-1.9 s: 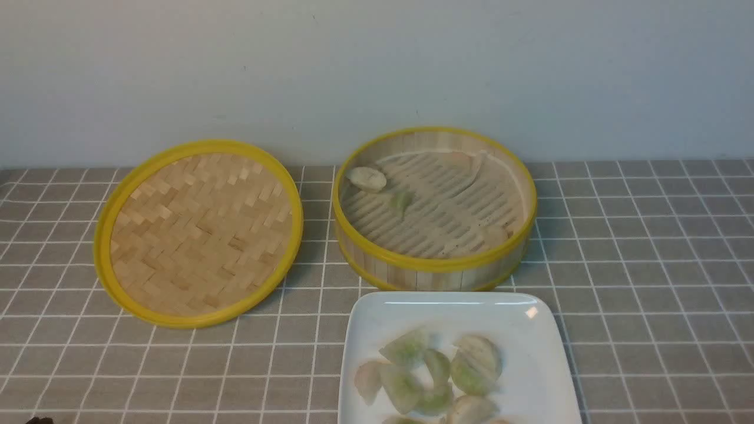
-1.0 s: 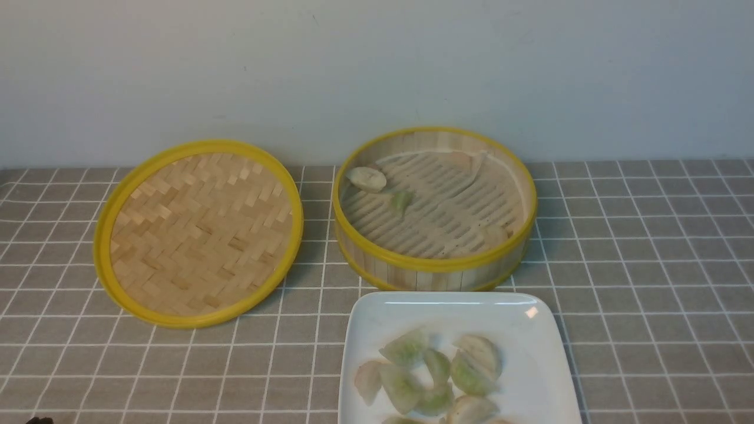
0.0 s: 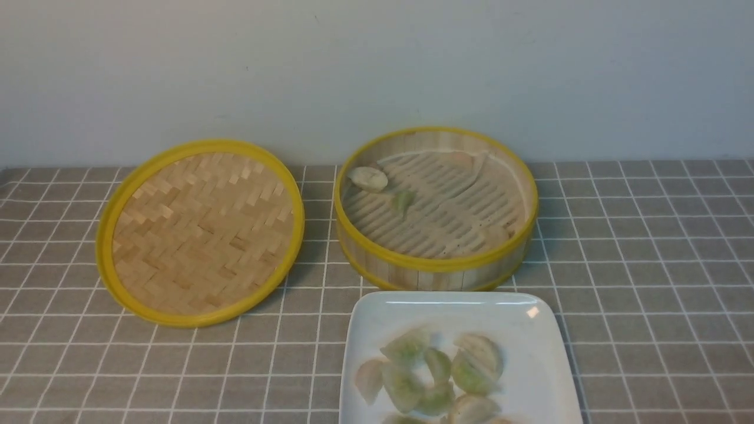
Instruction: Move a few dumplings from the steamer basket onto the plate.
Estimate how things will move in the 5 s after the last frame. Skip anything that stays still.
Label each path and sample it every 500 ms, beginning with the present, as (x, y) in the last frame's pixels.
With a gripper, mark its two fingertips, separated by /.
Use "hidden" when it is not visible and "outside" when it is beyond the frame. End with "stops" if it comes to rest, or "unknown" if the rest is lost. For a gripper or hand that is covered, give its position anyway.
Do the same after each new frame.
green dumpling: (401, 204) (401, 204) (401, 204) hidden hidden hidden (415, 224) (435, 320) (443, 358) stops
robot's left gripper: outside (159, 206)/(159, 206) (338, 181)/(338, 181) (391, 179)/(415, 188) (398, 195)/(414, 201) (391, 156)/(403, 160) (431, 244)/(445, 251) (449, 323)/(474, 341) (399, 155)/(438, 173) (378, 166)/(406, 188) (361, 166)/(387, 189)

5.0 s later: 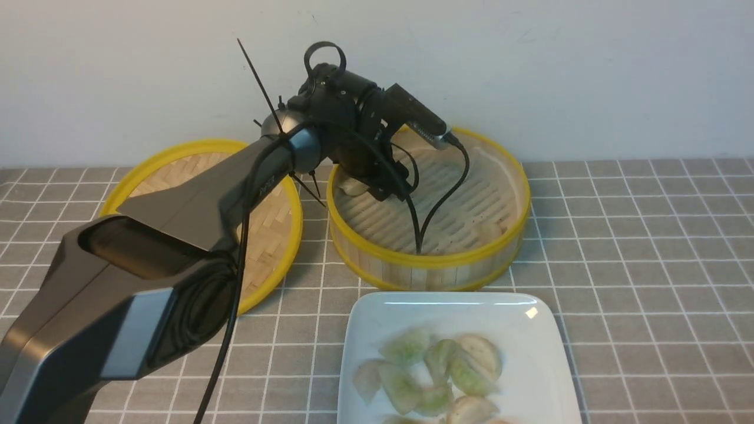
white dumpling: (357, 184) (357, 187) (381, 170) (479, 225) (520, 325) (521, 377) stops
robot's left gripper: (361, 166)/(387, 189) (363, 185)/(374, 194) (378, 150)/(391, 159) (500, 171)/(516, 178) (522, 330)/(537, 343) (517, 299)/(546, 320) (392, 141)/(392, 141) (236, 198)/(236, 198) (76, 232)/(76, 232) outside outside

